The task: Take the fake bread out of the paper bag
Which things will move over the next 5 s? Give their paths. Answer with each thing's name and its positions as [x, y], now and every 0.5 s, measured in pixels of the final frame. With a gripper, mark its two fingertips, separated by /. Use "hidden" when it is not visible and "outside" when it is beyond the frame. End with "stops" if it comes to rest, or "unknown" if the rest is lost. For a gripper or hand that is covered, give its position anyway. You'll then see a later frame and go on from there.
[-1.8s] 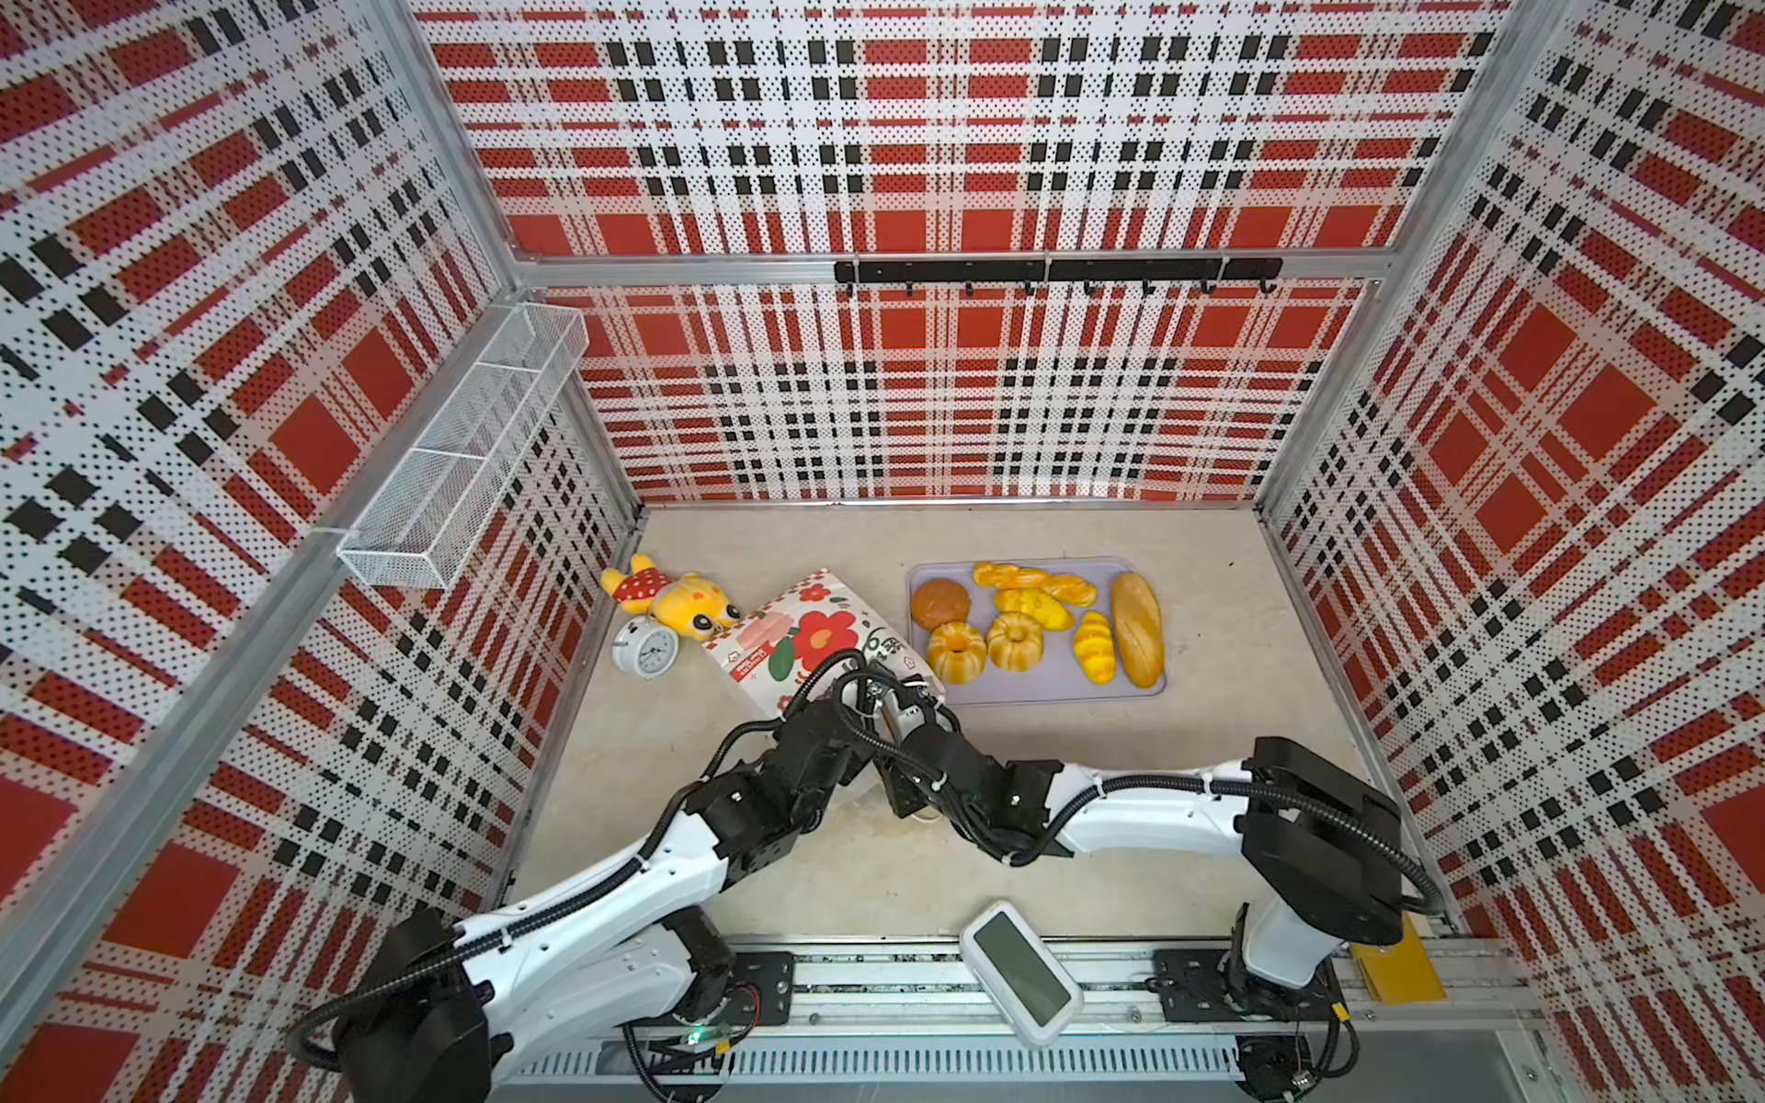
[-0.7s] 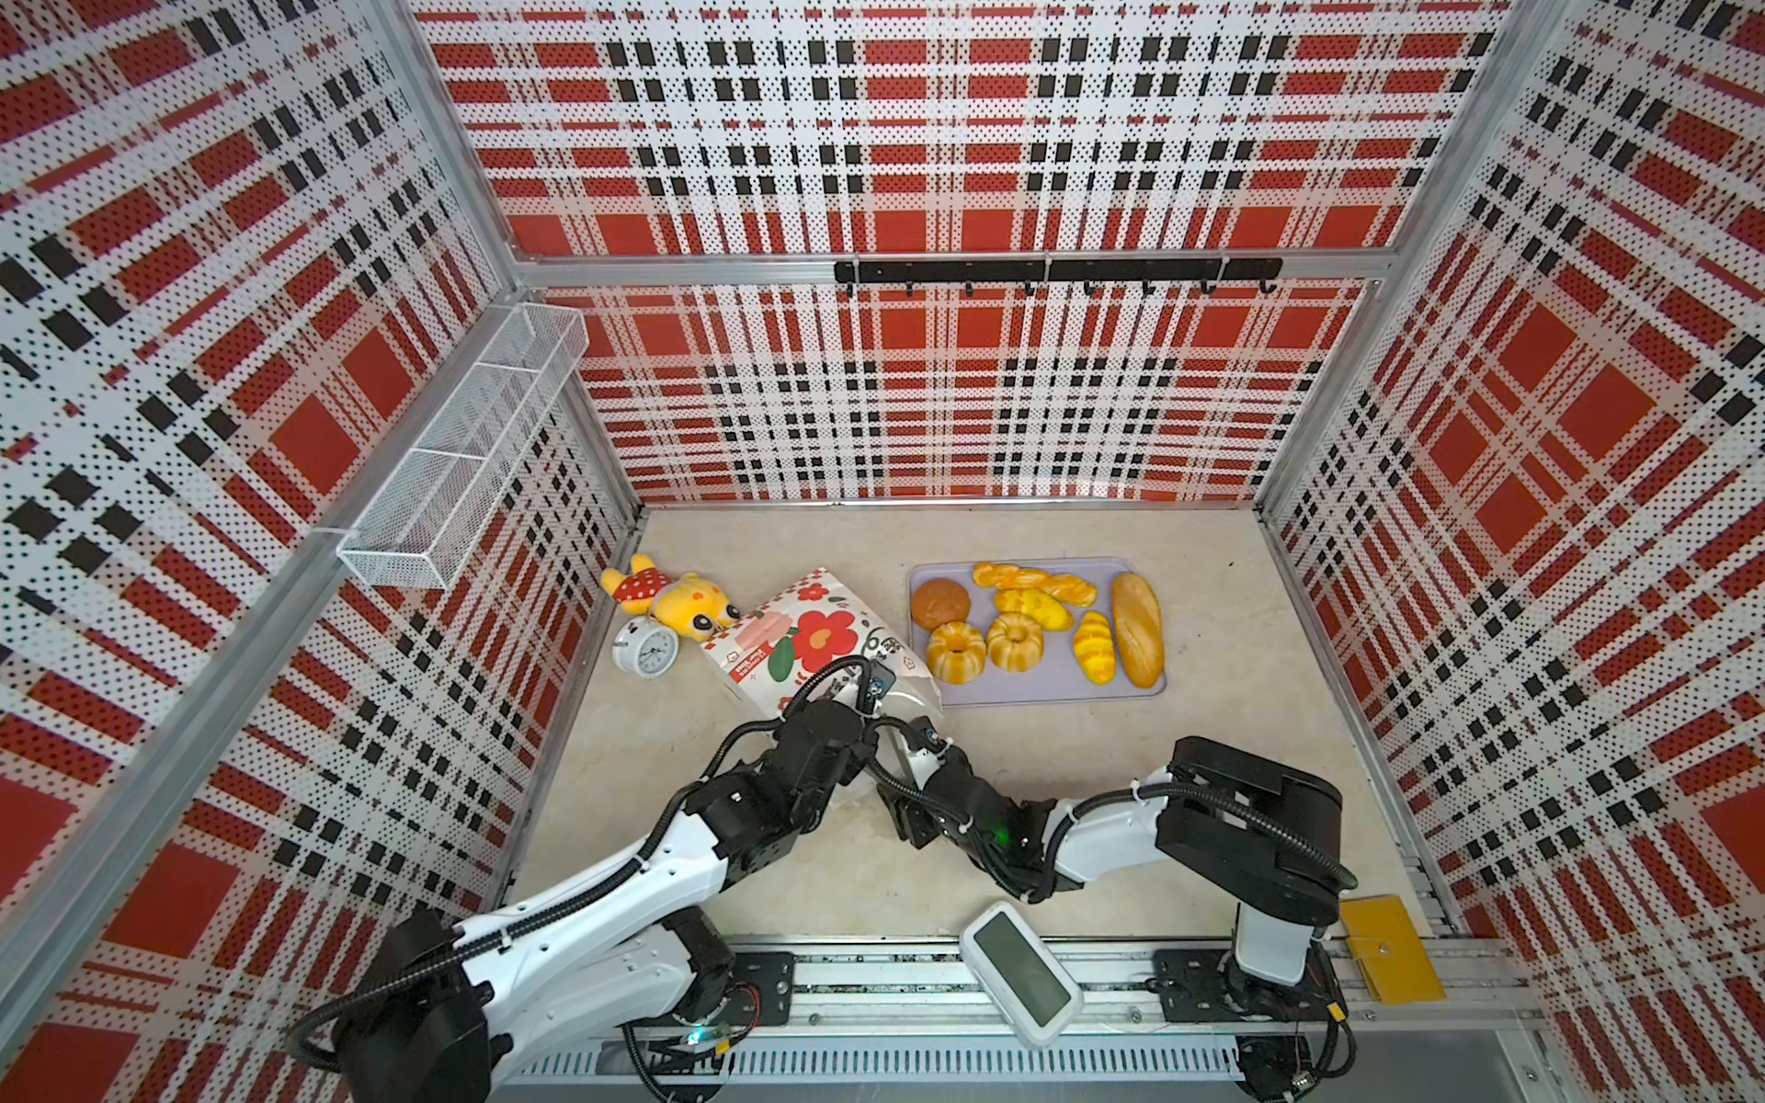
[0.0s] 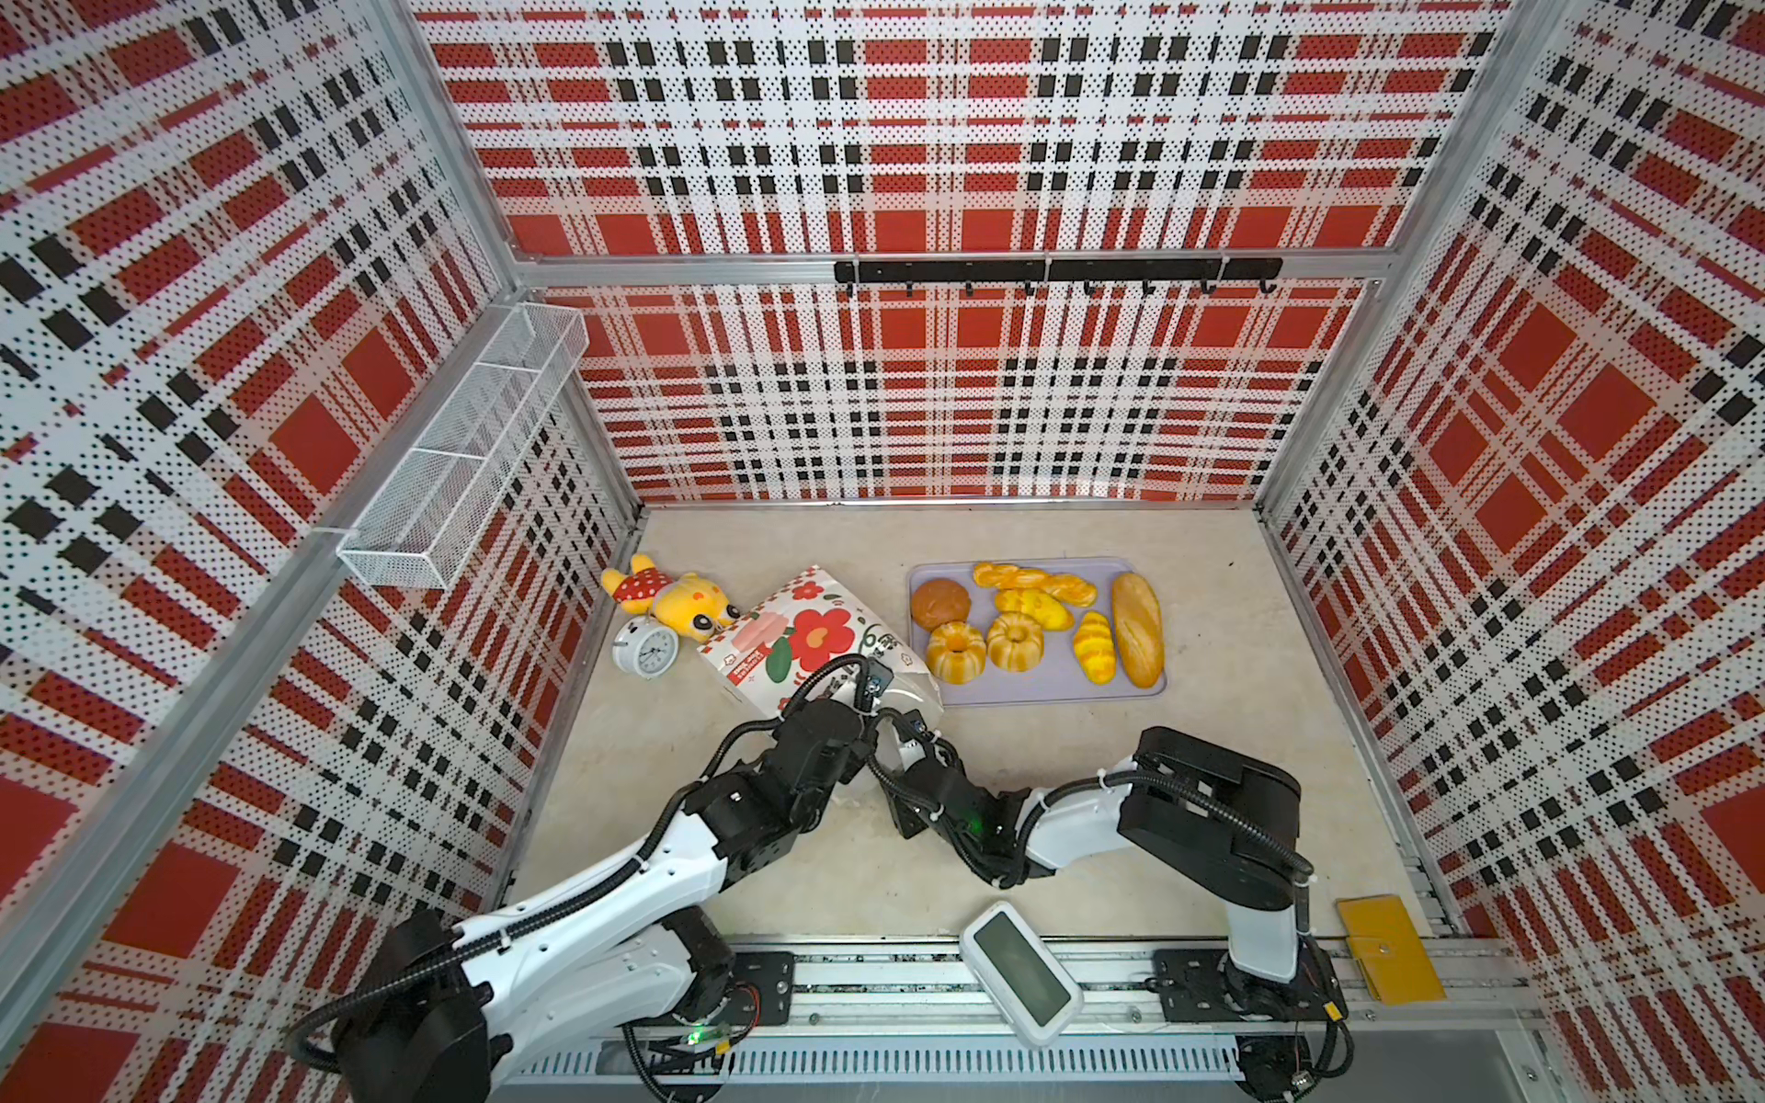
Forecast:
small round bread roll: hidden hidden hidden hidden hidden [938, 703] [974, 695] [1020, 684] [1053, 673] stops
metal tongs with white tips: [874, 728] [875, 725] [876, 722] [894, 725] [935, 738] [976, 750] [1013, 741] [1049, 726] [1075, 712] stops
robot's right gripper: [882, 778]/[911, 762] [889, 779]/[910, 766] [891, 771]/[910, 760] [895, 763]/[912, 754] [908, 785]/[924, 776] [990, 823]/[1007, 814] [1123, 766]/[1143, 768] [1098, 764]/[1118, 766] [1088, 750]/[1106, 753] [1080, 746]/[1099, 748] [1085, 755]/[1111, 756]

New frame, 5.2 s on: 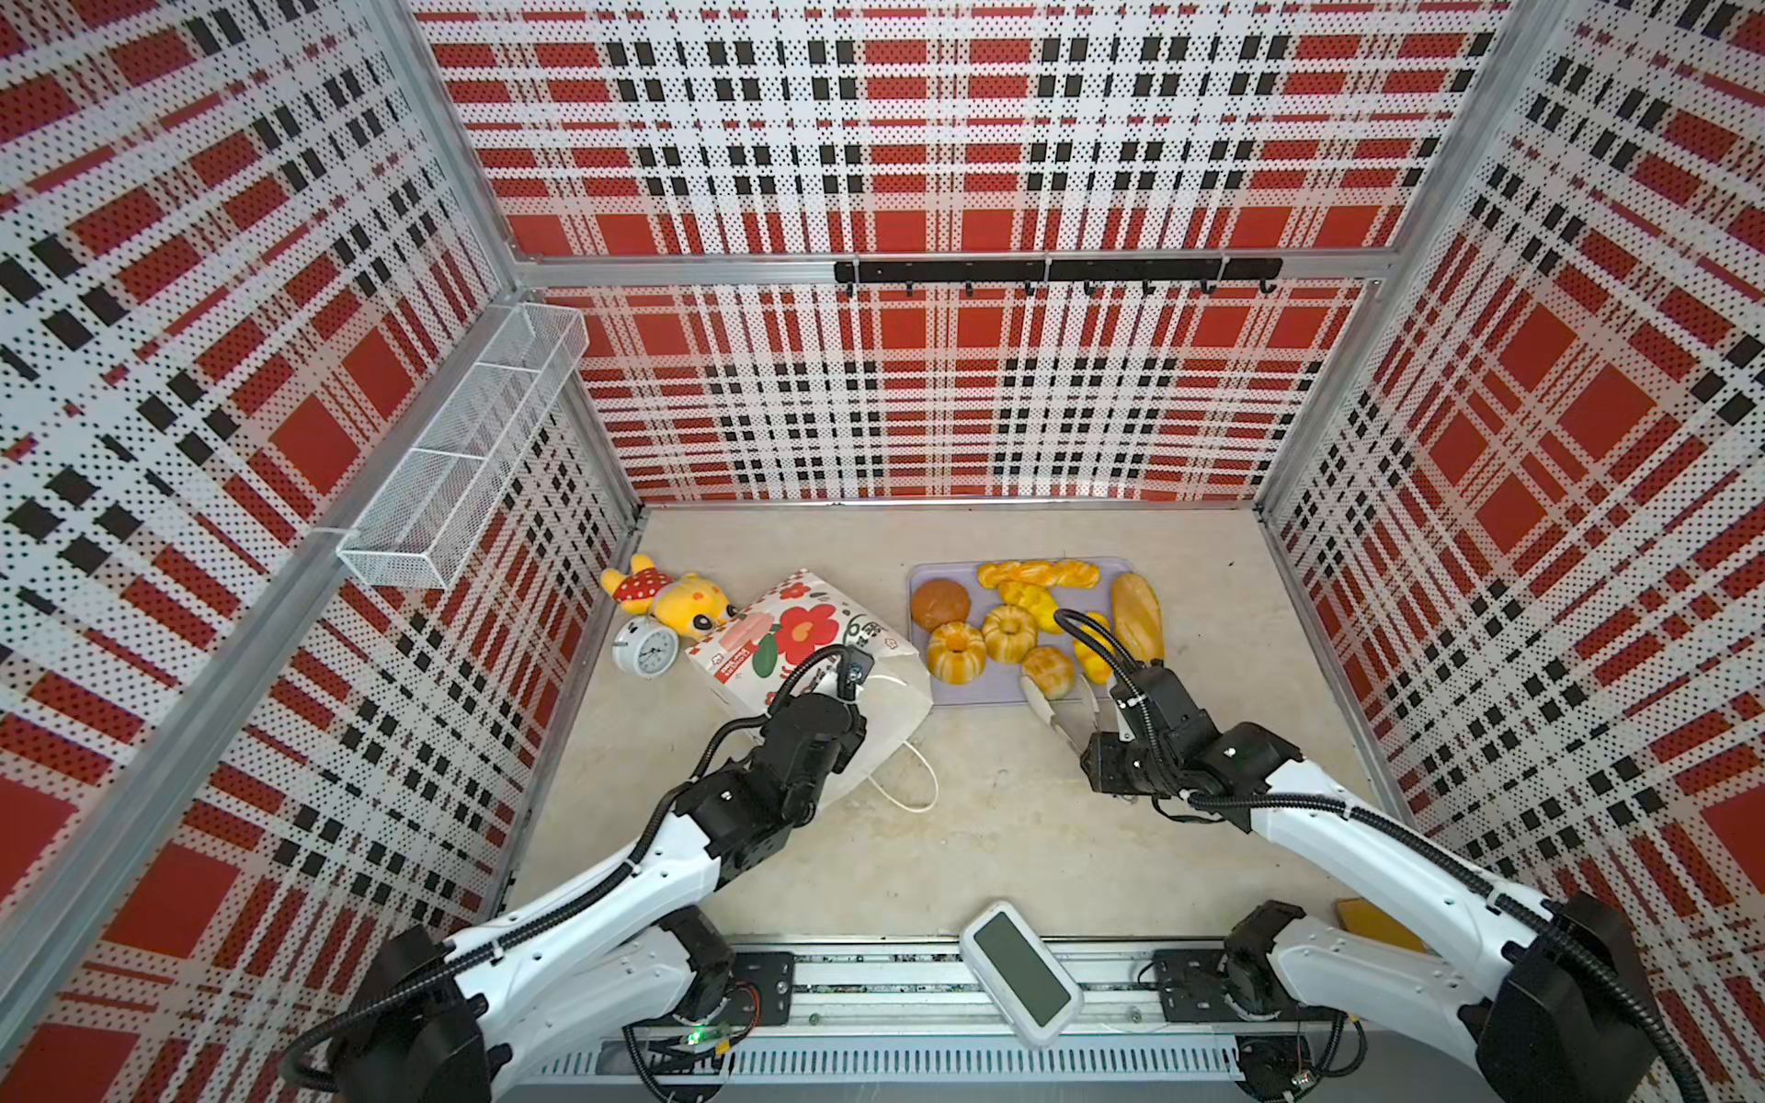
white paper bag with red flowers: [813, 673] [819, 676] [825, 679] [829, 658] [824, 543] [809, 520] [816, 536] [842, 539] stops
metal tongs with white tips: [1070, 717] [1075, 709] [1080, 701] [1090, 693] [1121, 682] [1148, 682] [1158, 685] [1156, 686] [1154, 686] [1145, 682] [1149, 662]
robot's left gripper: [832, 684]/[832, 684] [831, 684]/[832, 684] [831, 685]/[832, 685] [825, 687]/[825, 688] [761, 576]/[761, 576] [765, 498]/[765, 498] [784, 506]/[784, 506] [806, 505]/[806, 505] [810, 512]/[816, 506] [784, 527]/[835, 494] [749, 530]/[810, 499]
robot's right gripper: [1085, 760]/[1113, 761] [1098, 745]/[1119, 745] [1089, 755]/[1102, 755] [1107, 740]/[1120, 739] [1142, 731]/[1156, 729] [1165, 733]/[1180, 732] [1169, 740]/[1185, 739] [1169, 740]/[1185, 739] [1168, 740]/[1184, 739] [1167, 742]/[1182, 740] [1159, 674]/[1174, 677]

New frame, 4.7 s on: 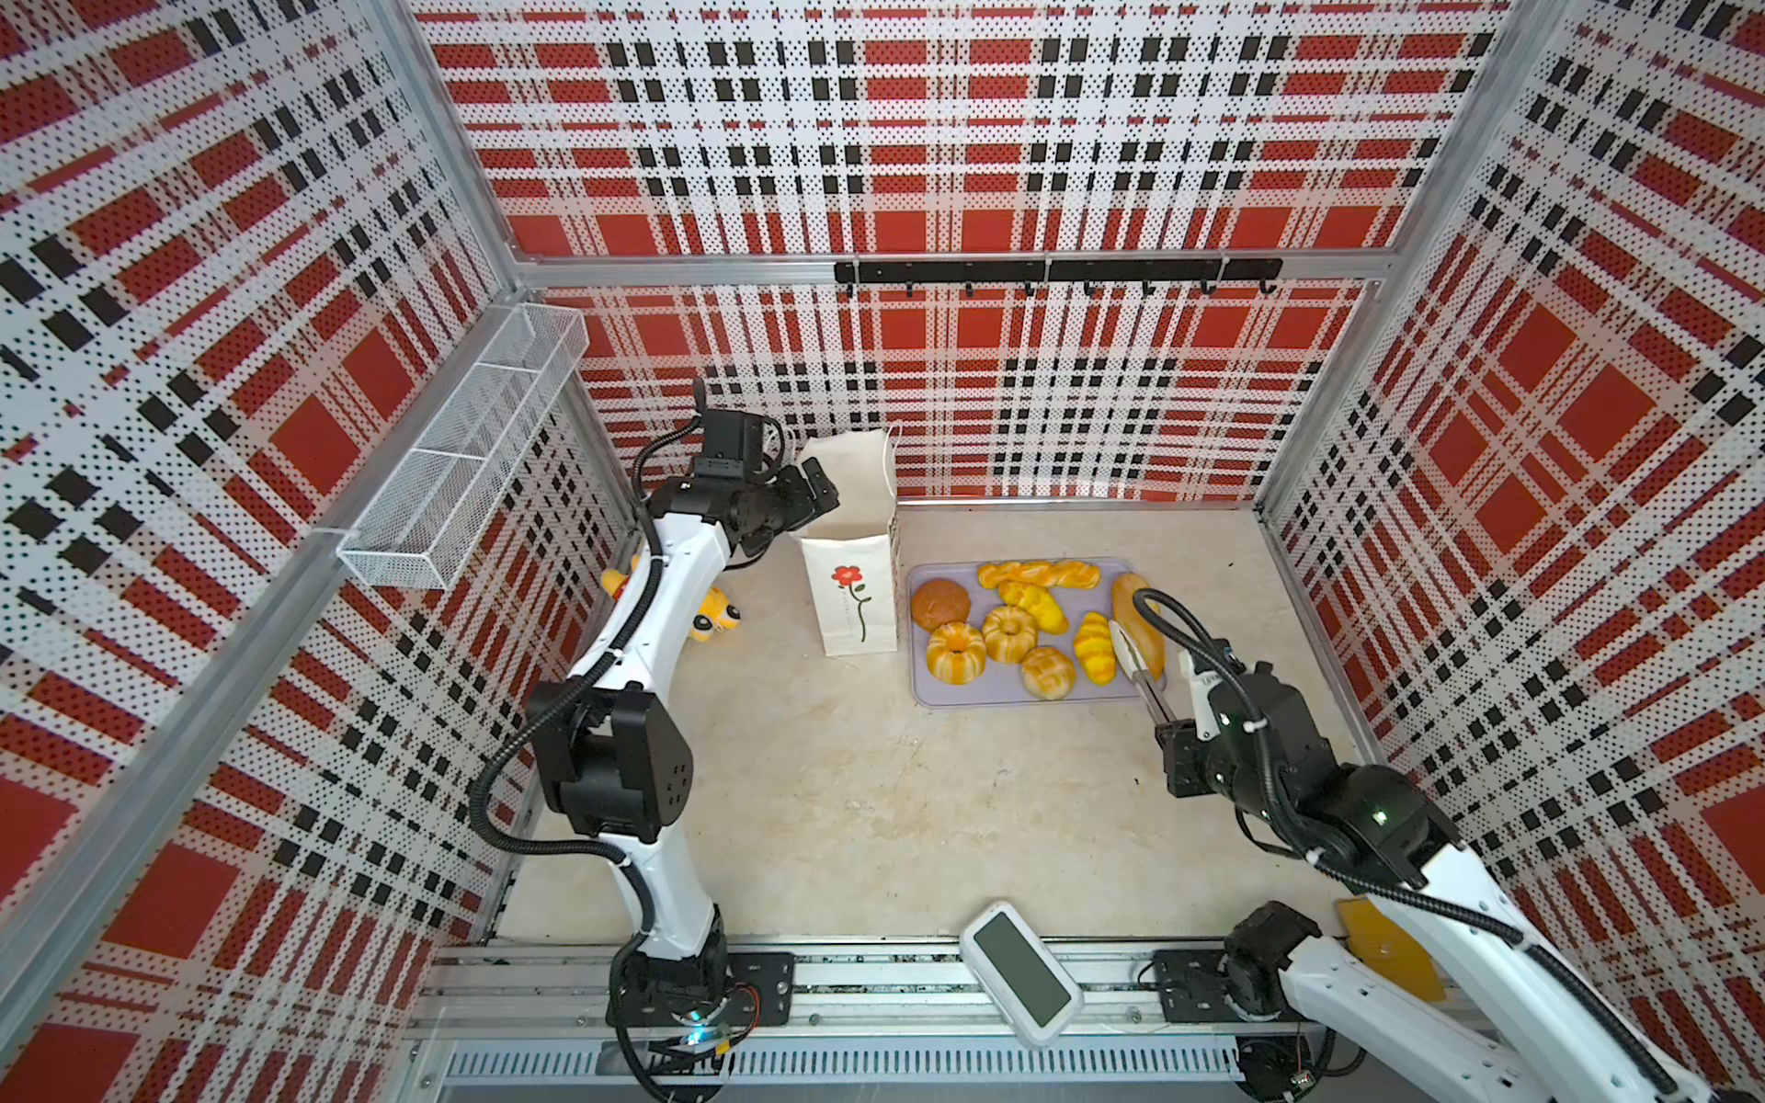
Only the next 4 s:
metal tongs with white tips: [1142, 681] [1154, 650] [1165, 618] [1175, 593] stops
robot's left gripper: [778, 524]/[833, 492] [728, 551]/[792, 521] [707, 679]/[776, 660] [699, 672]/[769, 663] [683, 666]/[754, 652] [682, 671]/[747, 653] [677, 664]/[741, 646] [726, 640]/[790, 642] [714, 645]/[781, 642]
robot's right gripper: [1159, 730]/[1174, 728] [1182, 639]/[1195, 643] [1185, 601]/[1201, 604] [1183, 617]/[1227, 625] [1183, 631]/[1245, 644] [1165, 653]/[1226, 660] [1151, 647]/[1212, 644] [1143, 650]/[1201, 641] [1126, 647]/[1183, 636]

